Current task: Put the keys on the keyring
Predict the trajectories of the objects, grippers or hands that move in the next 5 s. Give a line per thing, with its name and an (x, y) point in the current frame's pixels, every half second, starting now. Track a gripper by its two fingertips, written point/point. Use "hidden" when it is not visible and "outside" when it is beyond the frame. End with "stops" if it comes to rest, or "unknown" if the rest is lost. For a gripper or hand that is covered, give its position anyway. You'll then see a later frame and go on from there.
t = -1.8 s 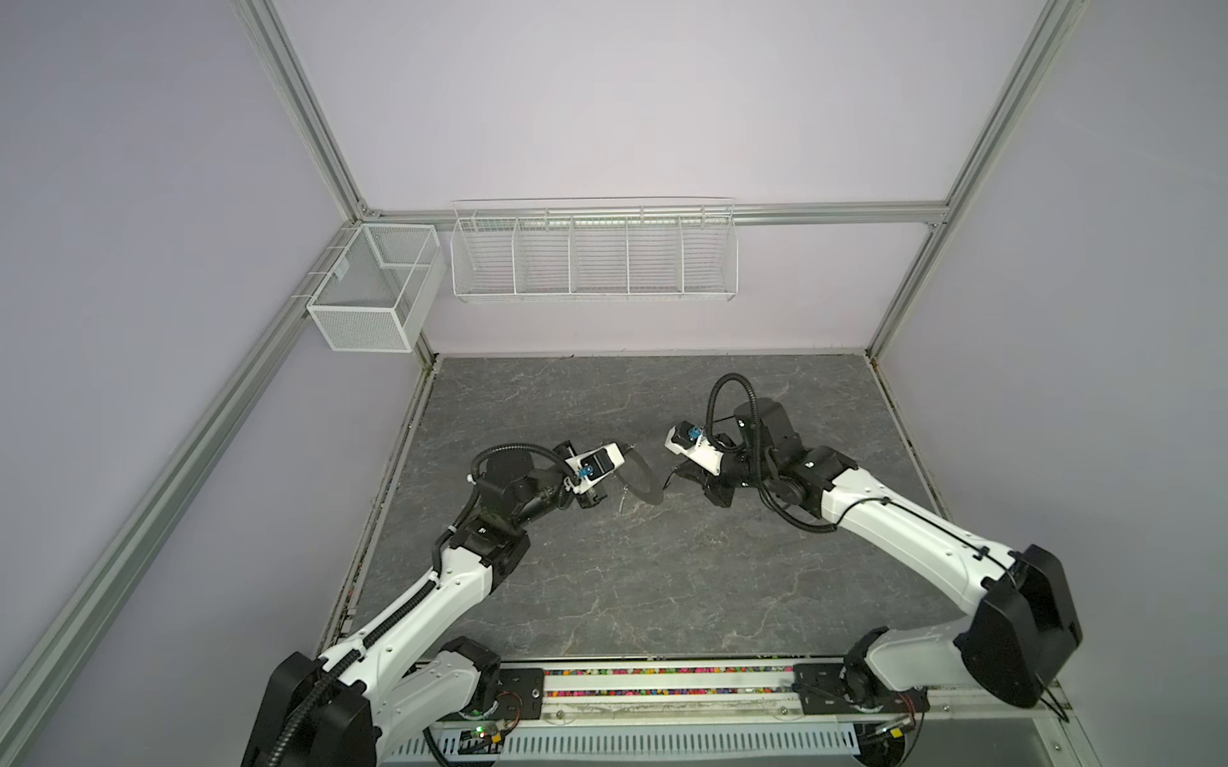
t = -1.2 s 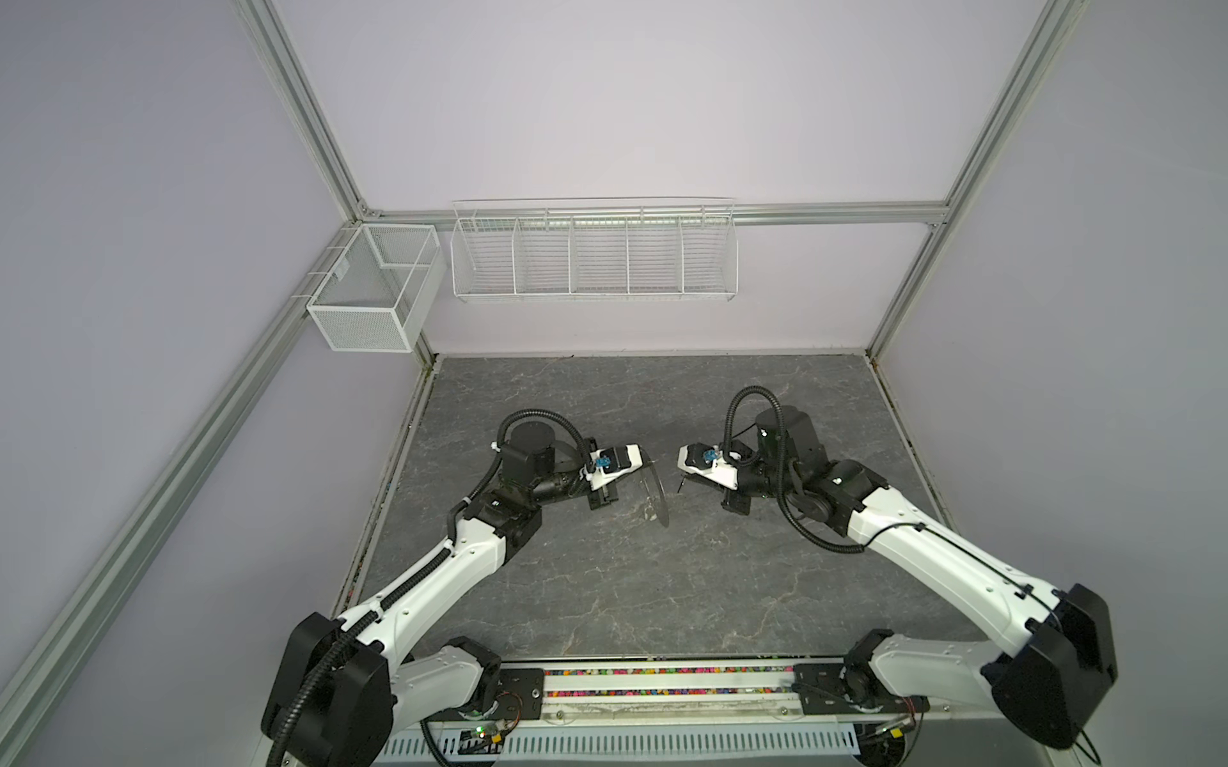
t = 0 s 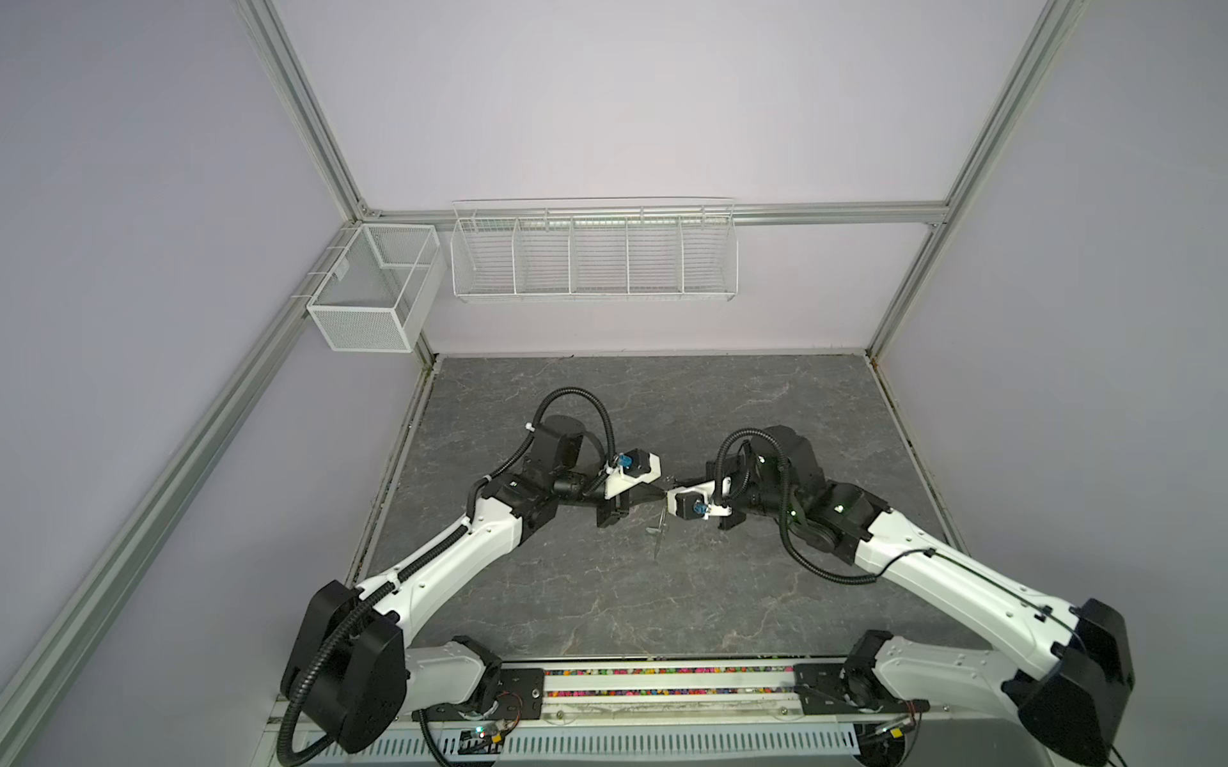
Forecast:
large flat metal keyring: (666, 523) (666, 523) (666, 523) (666, 527) (672, 527) (675, 521) (681, 507) (685, 493) stops
small dark-headed key: (670, 495) (672, 491) (673, 493) (675, 494) (678, 499) (679, 491) (682, 476) (687, 462) stops
robot's left gripper: (663, 494)/(663, 495) (664, 495)/(664, 496) (665, 494)/(666, 495) (667, 494)/(667, 495) (671, 496)/(671, 497) (673, 490)/(673, 491) (678, 476)/(679, 477) (681, 459)/(681, 460) stops
robot's right gripper: (678, 484)/(678, 483) (678, 488)/(678, 487) (680, 492)/(680, 490) (682, 492)/(681, 491) (684, 498)/(684, 497) (686, 493)/(686, 491) (705, 478)/(708, 465) (694, 471)/(697, 460) stops

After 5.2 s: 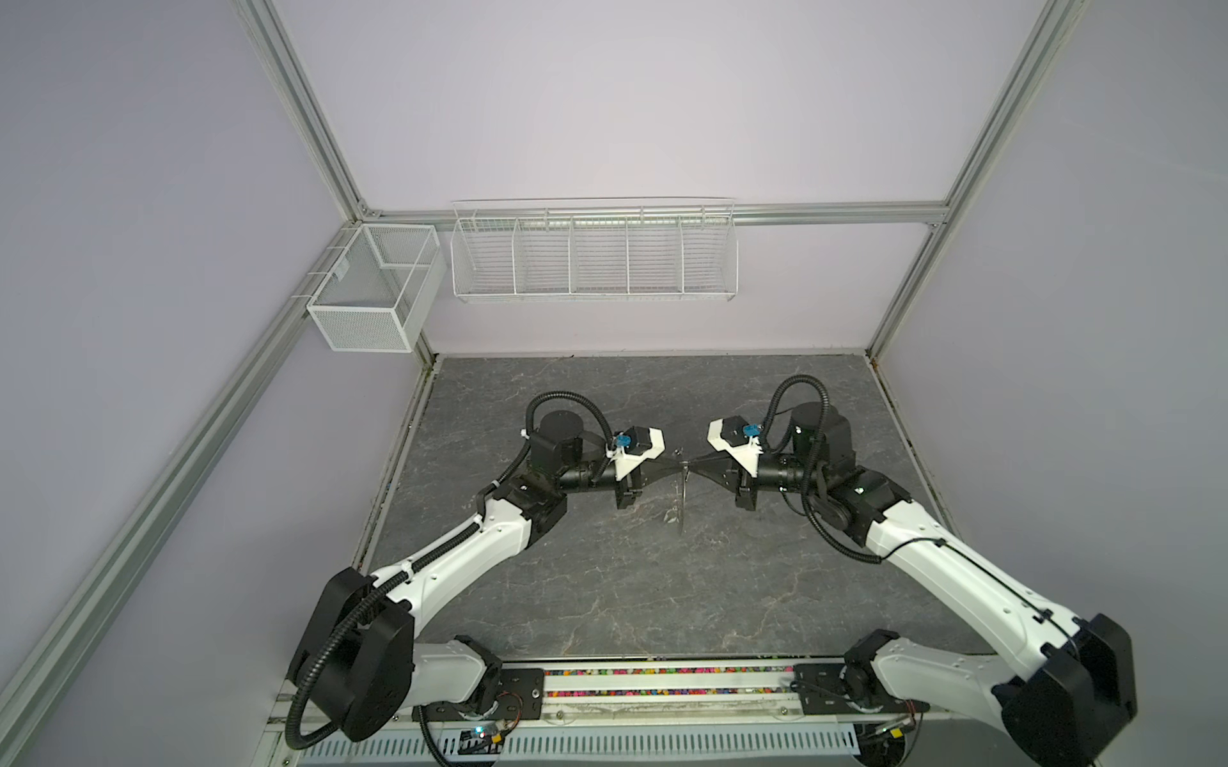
small dark-headed key: (685, 462) (691, 466) (697, 483) (695, 487) hidden hidden hidden (697, 468) (693, 460) (693, 455) (696, 464)
robot's left gripper: (680, 466)/(681, 467) (670, 450)/(674, 465) (685, 462)/(687, 477) (691, 479)/(691, 487) (693, 489)/(693, 491) (689, 478)/(689, 479) (694, 469)/(694, 471) (695, 467)/(695, 468) (694, 456)/(695, 457) (693, 452)/(694, 454) (701, 475)/(701, 476)
robot's right gripper: (689, 466)/(689, 465) (695, 467)/(695, 466) (700, 484)/(700, 482) (697, 489)/(697, 488) (698, 492)/(700, 478) (709, 489)/(715, 473) (705, 477)/(708, 468) (704, 473)/(704, 472) (700, 463)/(700, 462) (708, 474)/(713, 458) (711, 482)/(714, 467)

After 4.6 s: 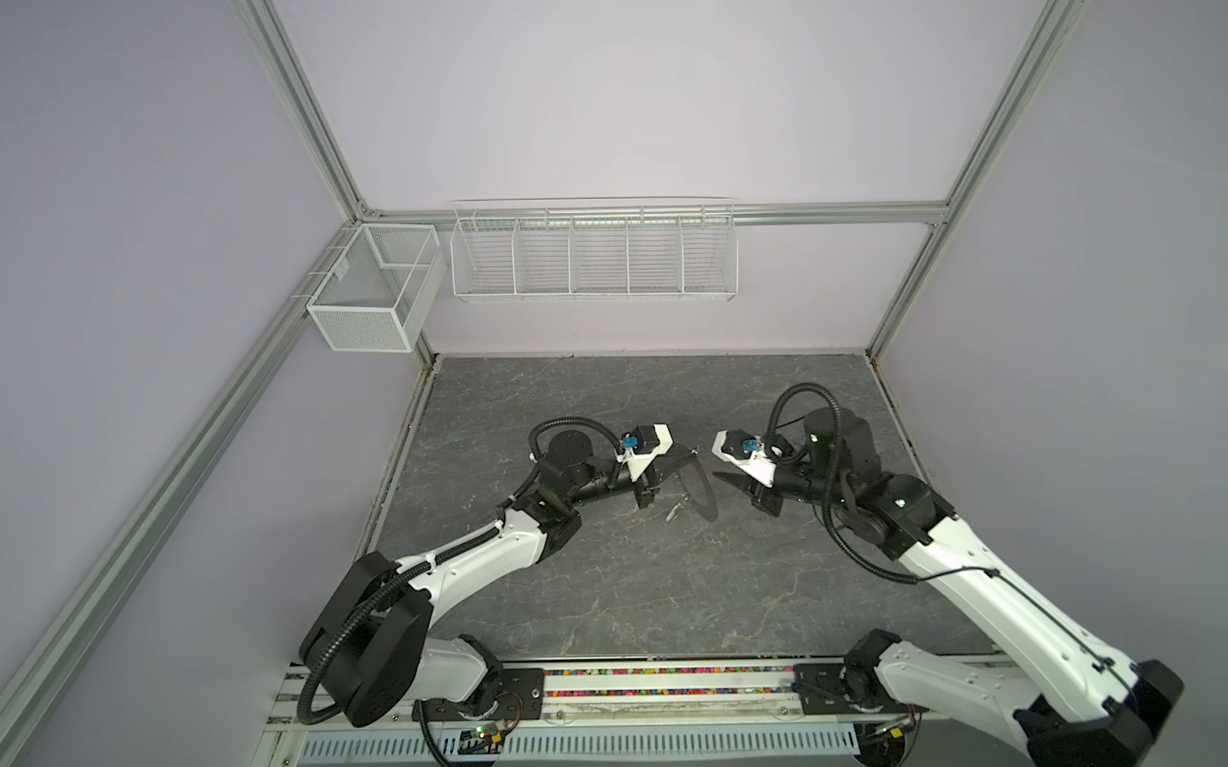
large flat metal keyring: (697, 489) (700, 501) (704, 510) (701, 509) (698, 510) (697, 517) (697, 518) (691, 516) (697, 511) (703, 499) (703, 481)
small dark-headed key: (693, 456) (697, 466) (702, 474) (706, 478) (708, 481) hidden hidden hidden hidden (699, 471) (703, 454)
robot's left gripper: (694, 455)/(694, 456) (701, 476)/(701, 477) (701, 476)/(701, 478) (690, 452)/(696, 476) (689, 462)/(693, 483) (696, 468)/(698, 485) (696, 480)/(697, 493) (700, 482)/(700, 489) (703, 489)/(703, 490) (698, 466)/(698, 468) (701, 442)/(702, 444)
robot's right gripper: (715, 473)/(721, 456) (711, 482)/(713, 468) (706, 479)/(707, 476) (710, 481)/(711, 480) (711, 486)/(711, 485) (708, 494)/(709, 493) (706, 494)/(707, 493) (705, 496)/(705, 495) (709, 497)/(713, 480) (719, 475)/(728, 457) (710, 463)/(720, 445)

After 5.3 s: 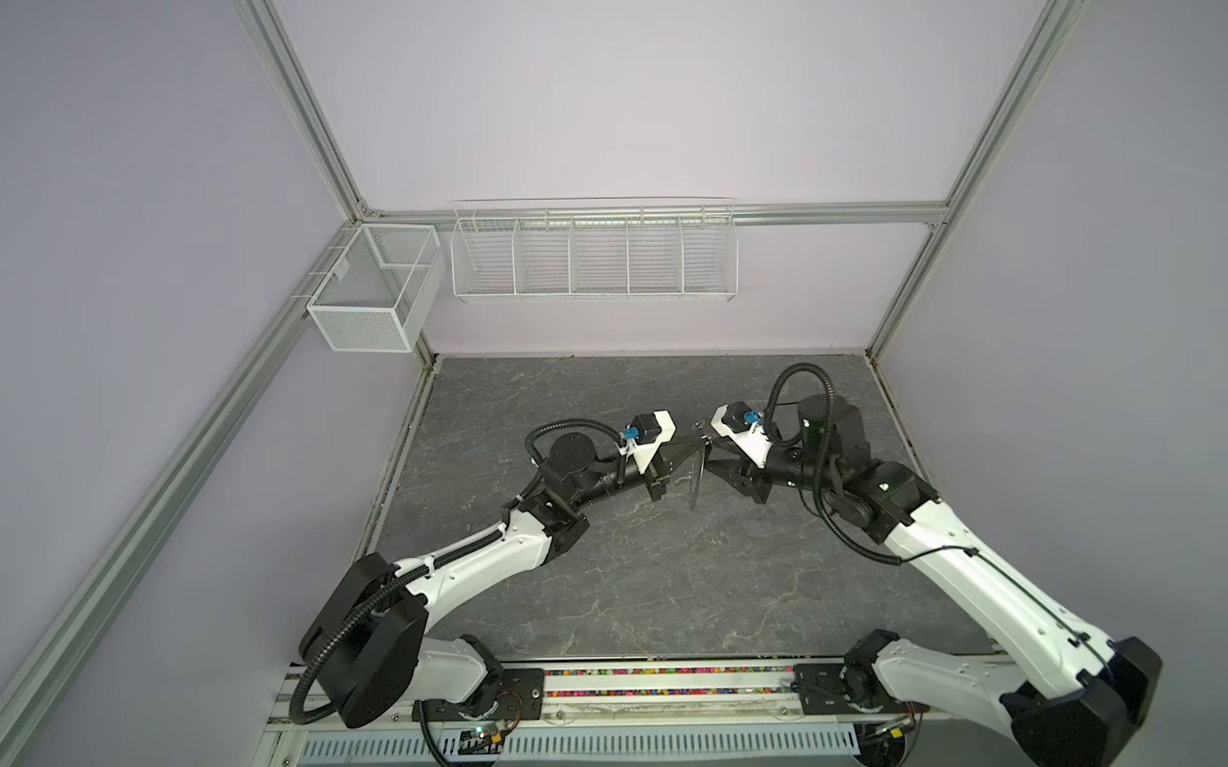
large flat metal keyring: (698, 476) (700, 477) (704, 470) (698, 468) (704, 483) (714, 497) (710, 502) (704, 502) stops
small dark-headed key: (704, 447) (704, 443) (700, 435) (697, 433) (708, 458) (710, 466) (708, 470) (704, 472) hidden hidden hidden
robot's left gripper: (703, 440)/(704, 441) (704, 440)/(705, 441) (705, 429)/(706, 430) (708, 426)/(709, 427) (706, 444)/(706, 445) (706, 457)/(706, 459) (707, 460)/(707, 462) (705, 451)/(708, 465) (702, 453)/(706, 469) (707, 464)/(709, 477) (711, 468)/(712, 475)
robot's right gripper: (703, 463)/(713, 444) (702, 455)/(707, 447) (707, 446)/(708, 445) (704, 454)/(710, 442) (729, 472)/(733, 460) (717, 467)/(720, 457) (714, 467)/(715, 461) (714, 469)/(714, 468) (718, 476)/(719, 475) stops

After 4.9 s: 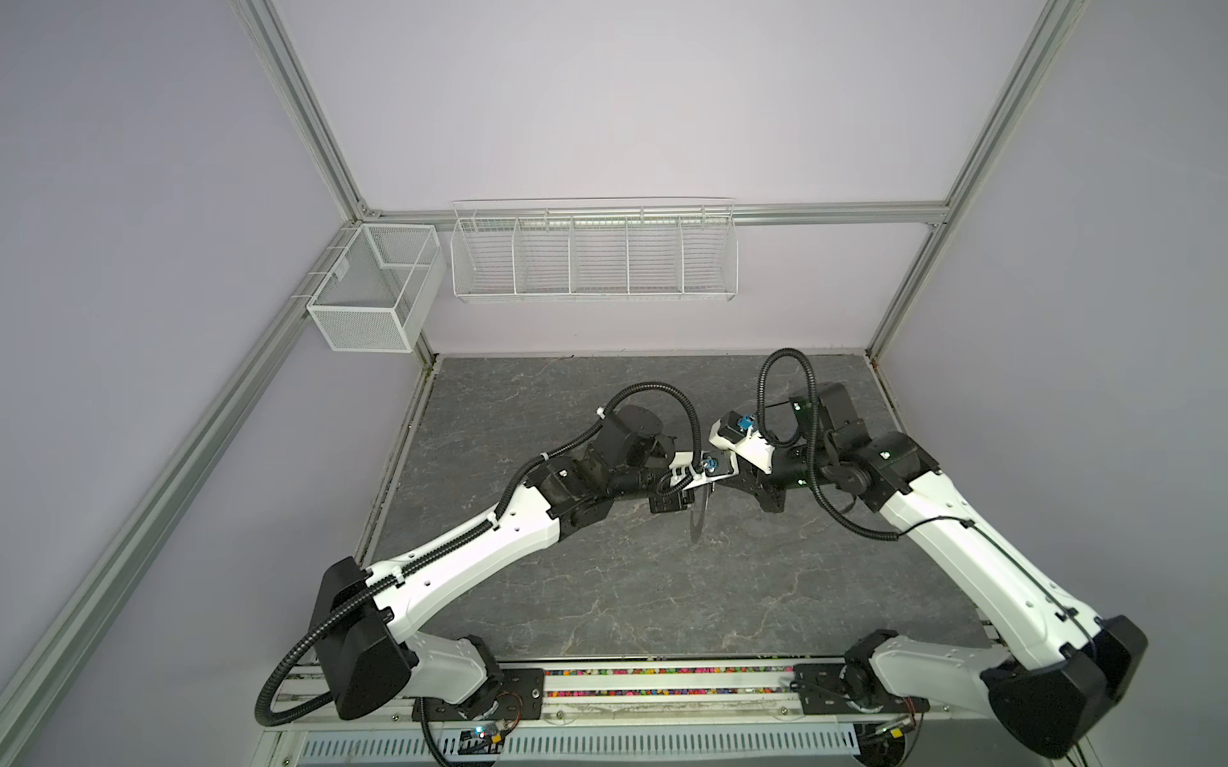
large flat metal keyring: (700, 508) (704, 510) (714, 503) (694, 479) (695, 469) stops
small dark-headed key: hidden hidden hidden (704, 451) (705, 439) (708, 437) (709, 435) (706, 434) (701, 433) (694, 429) (694, 439)
robot's left gripper: (710, 468)/(712, 476) (711, 473)/(711, 475) (708, 477)/(708, 478) (699, 447)/(700, 448) (702, 428)/(703, 429) (706, 430)/(707, 431) (709, 434)/(709, 435) (708, 433)/(709, 434) (704, 424)/(705, 425) (702, 422)/(702, 423) (694, 429)/(694, 430)
robot's right gripper: (716, 480)/(716, 479) (717, 480)/(717, 479) (725, 478)/(731, 463) (715, 478)/(724, 461) (706, 462)/(715, 447) (707, 453)/(714, 442) (709, 450)/(715, 440) (709, 447)/(710, 446) (708, 445)/(709, 444) (702, 444)/(704, 441) (723, 465)/(735, 443)

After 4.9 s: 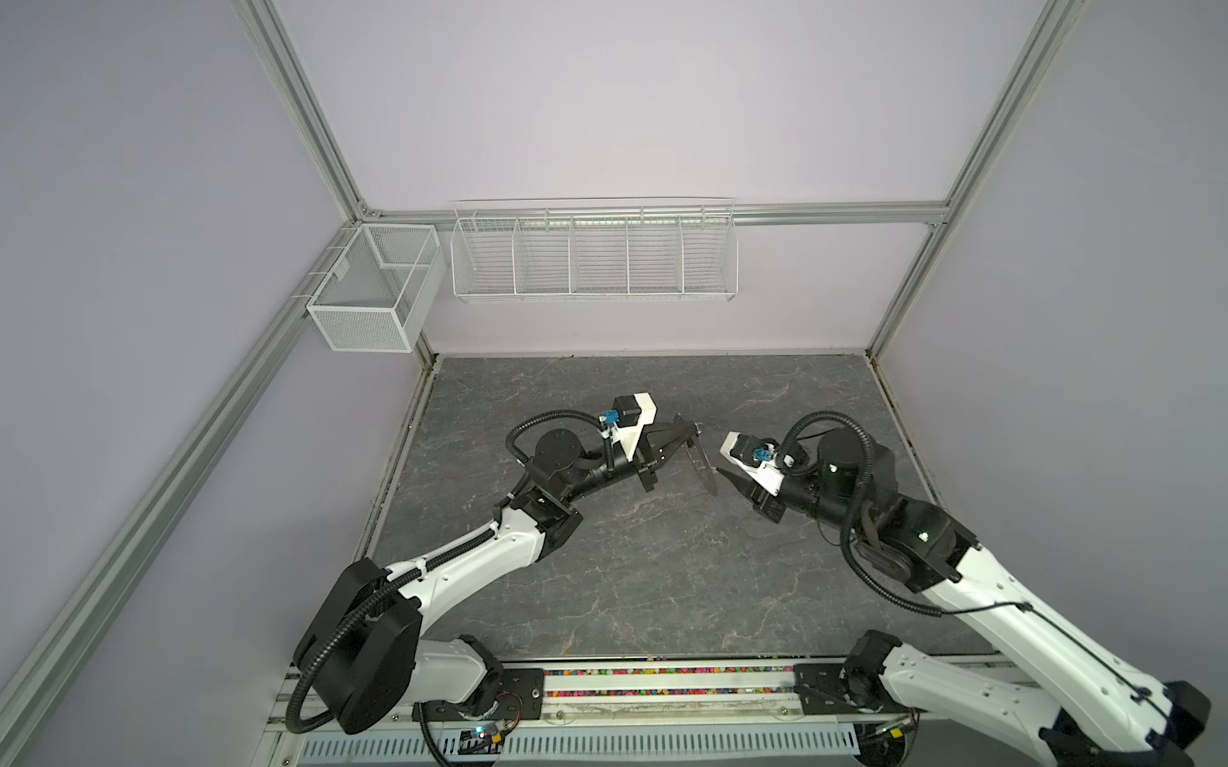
large flat metal keyring: (702, 462) (706, 478) (710, 491) (702, 496) (696, 497) (704, 499) (709, 503) (712, 504) (713, 497) (712, 487) (700, 470)
small dark-headed key: (693, 437) (699, 452) (702, 460) (701, 461) (703, 463) (706, 464) hidden hidden hidden (714, 457) (719, 437)
robot's left gripper: (694, 427)/(695, 428) (698, 450)/(699, 451) (699, 453)/(700, 455) (700, 456)/(700, 457) (688, 434)/(695, 453) (698, 448)/(703, 466) (703, 459)/(707, 474) (710, 469)/(710, 470) (713, 468)/(713, 469) (712, 450)/(713, 452) (715, 435)/(716, 436)
robot's right gripper: (718, 468)/(731, 445) (715, 455)/(721, 441) (707, 460)/(709, 454) (704, 462)/(705, 459) (711, 465)/(712, 464) (713, 473)/(714, 472) (712, 475)/(712, 474) (715, 476)/(716, 475) (724, 473)/(730, 455) (718, 471)/(728, 452) (711, 445)/(718, 435)

